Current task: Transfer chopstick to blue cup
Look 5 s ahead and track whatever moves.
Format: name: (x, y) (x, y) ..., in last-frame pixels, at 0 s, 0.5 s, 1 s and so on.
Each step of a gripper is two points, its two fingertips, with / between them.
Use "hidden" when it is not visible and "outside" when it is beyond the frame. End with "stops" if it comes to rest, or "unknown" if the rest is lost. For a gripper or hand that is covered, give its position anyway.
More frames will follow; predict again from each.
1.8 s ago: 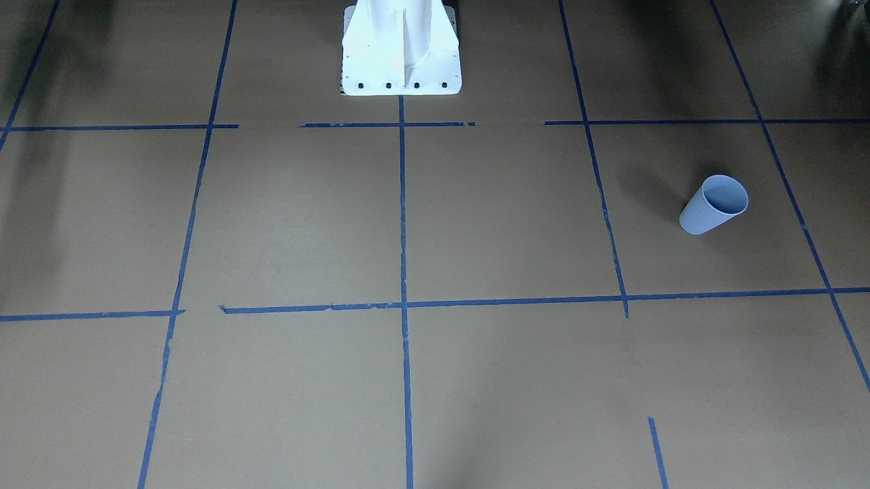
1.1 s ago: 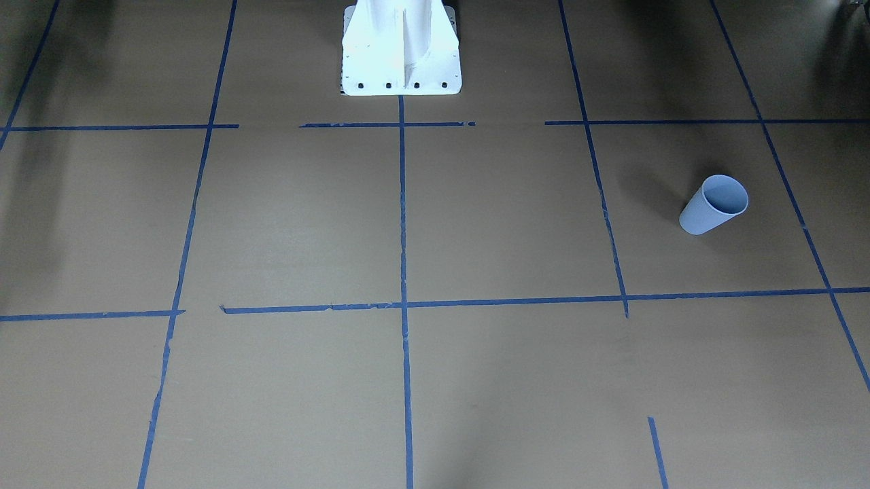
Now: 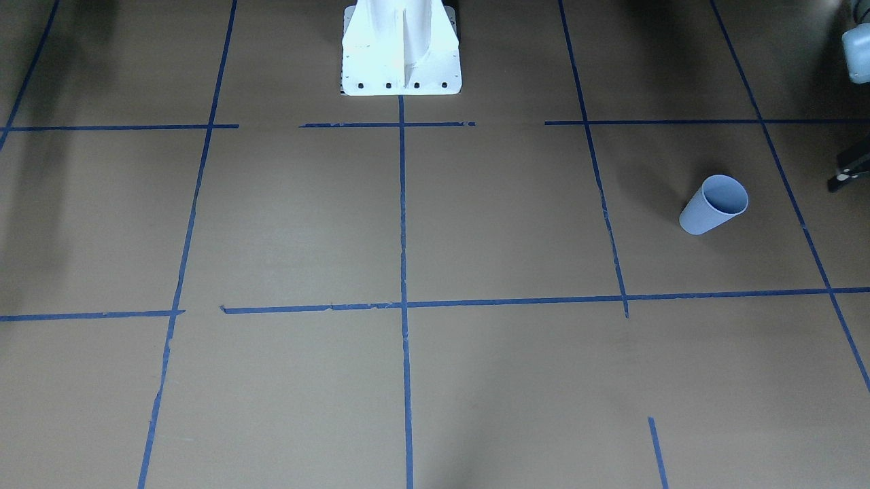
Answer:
blue cup: (714, 204) (714, 204) (714, 204) (714, 204) (713, 204) (704, 204) (657, 205) (561, 203) (424, 200) (404, 203) (391, 206)
robot's left gripper: outside/(834, 188) (812, 204)/(763, 195) (777, 201)/(731, 195) (757, 204)/(712, 199) (735, 208)/(710, 206) (718, 212)/(716, 212) (689, 212)/(687, 212) (574, 209)/(572, 209) (429, 205)/(427, 206) (403, 207)/(401, 207) (414, 210)/(412, 210)

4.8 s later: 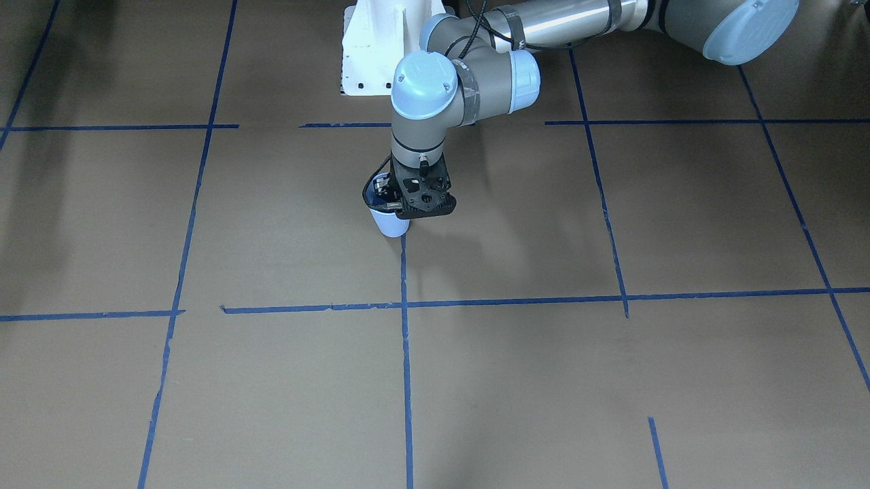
robot's left gripper: (410, 209)/(409, 209) (422, 209)/(409, 210) (493, 181)/(442, 180) (677, 196)/(621, 184) outside/(819, 196) outside/(851, 192) outside/(850, 186) stops

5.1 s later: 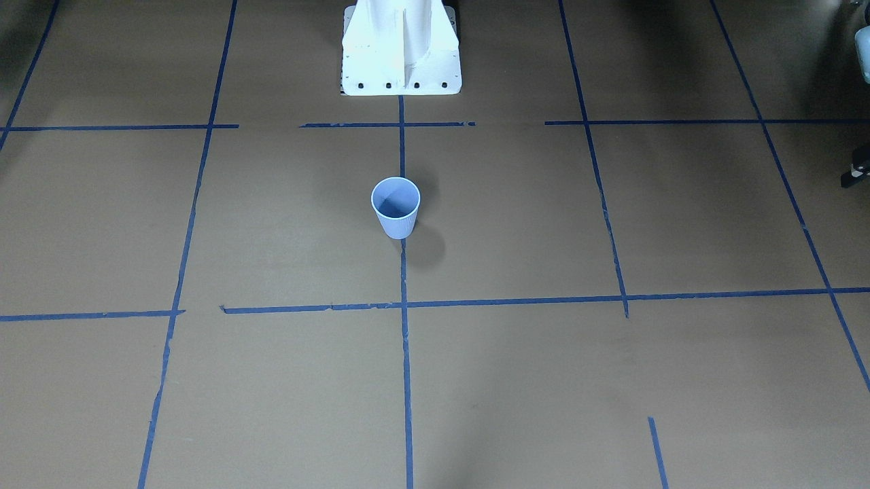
pink chopstick: hidden hidden hidden hidden hidden hidden (227, 188) (296, 199) (365, 211) (384, 215) (384, 216)
robot's left gripper: outside/(845, 183) outside/(844, 183) outside/(842, 182) outside/(842, 181) outside/(869, 175) outside stops
robot's right gripper: outside outside outside outside outside (88, 212)/(82, 212) (252, 196)/(246, 196) (360, 212)/(353, 211) (382, 226)/(376, 225) (374, 228)/(369, 227) (375, 226)/(369, 226)

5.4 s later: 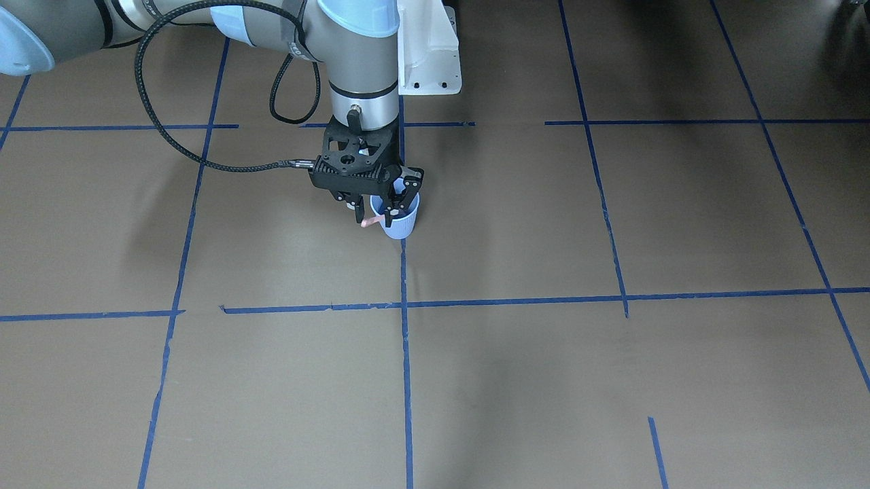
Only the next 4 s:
robot's right gripper: (384, 223)/(365, 220) (402, 215)/(348, 208) (379, 211)/(321, 206) (260, 228)/(196, 230) (94, 239)/(25, 250) outside outside outside outside

